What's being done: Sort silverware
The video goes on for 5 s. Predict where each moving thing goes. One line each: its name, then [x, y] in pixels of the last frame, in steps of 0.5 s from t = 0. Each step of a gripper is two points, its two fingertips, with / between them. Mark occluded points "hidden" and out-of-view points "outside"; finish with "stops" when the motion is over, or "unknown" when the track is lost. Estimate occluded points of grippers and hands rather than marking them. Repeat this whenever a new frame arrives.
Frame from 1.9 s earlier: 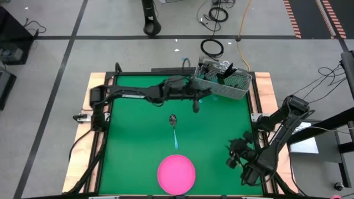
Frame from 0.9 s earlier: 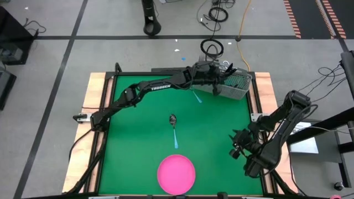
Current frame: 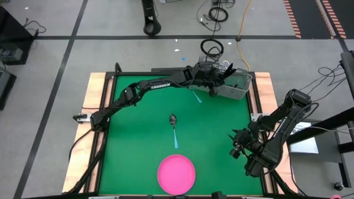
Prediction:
robot's left gripper: [221, 80]/[223, 84] [220, 85]/[221, 89] [222, 81]/[223, 85] [219, 73]/[220, 78] [196, 88]/[195, 93] [190, 95]/[188, 98] [194, 91]/[192, 94] [195, 89]/[193, 92] [194, 91]/[192, 94] [173, 88]/[173, 92] [160, 94]/[160, 96]
robot's right gripper: [230, 134]/[233, 130] [230, 134]/[232, 130] [230, 134]/[232, 130] [229, 134]/[232, 130] [229, 135]/[232, 130] [229, 135]/[232, 130] [229, 135]/[232, 130] [229, 134]/[231, 130] [227, 132]/[230, 128] [215, 123]/[218, 120] [197, 103]/[199, 101]

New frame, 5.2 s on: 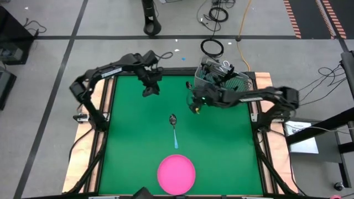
blue-handled spoon: [194, 92] [194, 92] [194, 93] [194, 93] [194, 93] [198, 89] [199, 89] [199, 95] [198, 100] stops
robot's left gripper: [160, 91]/[159, 95] [159, 89]/[158, 93] [160, 88]/[159, 92] [160, 87]/[159, 91] [160, 87]/[159, 91] [161, 88]/[160, 92] [166, 99]/[165, 102] [191, 100]/[191, 104] [200, 99]/[201, 103] [200, 97]/[201, 102] [200, 101]/[200, 101]
robot's right gripper: [192, 98]/[194, 95] [192, 96]/[194, 94] [194, 94]/[196, 92] [193, 94]/[195, 93] [192, 97]/[193, 96] [192, 93]/[192, 93] [204, 94]/[204, 94] [201, 98]/[201, 98] [198, 102]/[198, 102] stops

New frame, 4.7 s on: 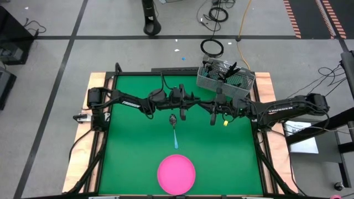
blue-handled spoon: [198, 101] [197, 101] [204, 82] [214, 70] hidden hidden hidden hidden hidden hidden hidden
robot's left gripper: [200, 99]/[200, 101] [200, 100]/[200, 100] [205, 79]/[205, 79] [224, 72]/[224, 72] [229, 76]/[229, 76] [228, 72]/[228, 73] [227, 71]/[228, 74] [225, 76]/[226, 79] [226, 80]/[227, 83] [225, 80]/[226, 84] [224, 76]/[226, 82]
robot's right gripper: [198, 103]/[198, 103] [201, 102]/[202, 99] [207, 111]/[208, 107] [208, 121]/[208, 117] [209, 125]/[209, 121] stops

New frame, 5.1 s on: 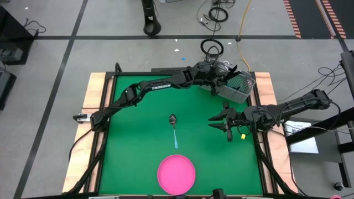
blue-handled spoon: [174, 131] [174, 131] [174, 131] [174, 131] [174, 131] [174, 131] [174, 131] [176, 129] [180, 123] [194, 102] [209, 85]
robot's left gripper: [222, 76]/[225, 83] [222, 75]/[224, 83] [192, 79]/[194, 88] [176, 112]/[172, 119] [176, 126]/[169, 132] [177, 130]/[169, 133] [178, 127]/[170, 130] [175, 128]/[171, 130] [179, 121]/[179, 121] [179, 102]/[179, 102] [203, 68]/[203, 68]
robot's right gripper: [209, 125]/[209, 121] [209, 125]/[209, 121] [209, 125]/[209, 121] [209, 125]/[209, 121] [209, 125]/[209, 121] [209, 125]/[209, 121] [209, 125]/[209, 121] [209, 125]/[209, 121] [209, 125]/[209, 121] [212, 125]/[212, 121] [217, 125]/[217, 121]

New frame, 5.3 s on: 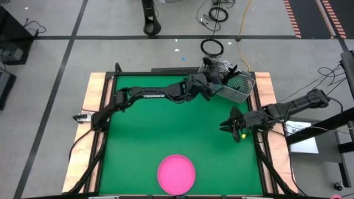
blue-handled spoon: [216, 82] [218, 78] [218, 79] [218, 78] [219, 74] [220, 71] [220, 71] [218, 85] [214, 96] stops
robot's left gripper: [212, 69]/[212, 69] [220, 70]/[220, 70] [218, 67]/[218, 67] [220, 71]/[220, 71] [224, 68]/[224, 68] [215, 52]/[215, 52] [218, 65]/[218, 65] [212, 94]/[212, 95] [206, 97]/[206, 98] [208, 104]/[208, 104] [207, 104]/[207, 105]
robot's right gripper: [220, 129]/[220, 126] [221, 132]/[221, 129] [220, 130]/[220, 127] [219, 130]/[220, 127] [220, 122]/[220, 119] [226, 115]/[226, 110] [226, 113]/[226, 108] [224, 113]/[223, 109] [215, 106]/[214, 105] [216, 100]/[215, 98] [213, 100]/[212, 98]

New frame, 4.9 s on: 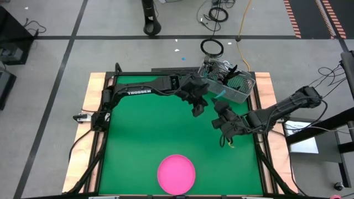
blue-handled spoon: [214, 98] [213, 102] [222, 108] [235, 106] [240, 99] [234, 100] [229, 97] [227, 95] [227, 89] [226, 83] [226, 78]
robot's left gripper: [208, 104]/[208, 105] [206, 104]/[207, 106] [213, 82]/[212, 88] [213, 90]/[210, 95] [221, 83]/[217, 90] [223, 90]/[220, 97] [224, 95]/[220, 102] [222, 97]/[222, 97] [220, 71]/[220, 72] [225, 73]/[225, 73] [225, 76]/[225, 76]
robot's right gripper: [214, 100]/[213, 99] [209, 100]/[209, 100] [226, 109]/[226, 109] [234, 106]/[234, 106] [238, 101]/[238, 101] [234, 102]/[234, 102] [230, 98]/[230, 98] [229, 98]/[229, 97] [234, 94]/[239, 86] stops

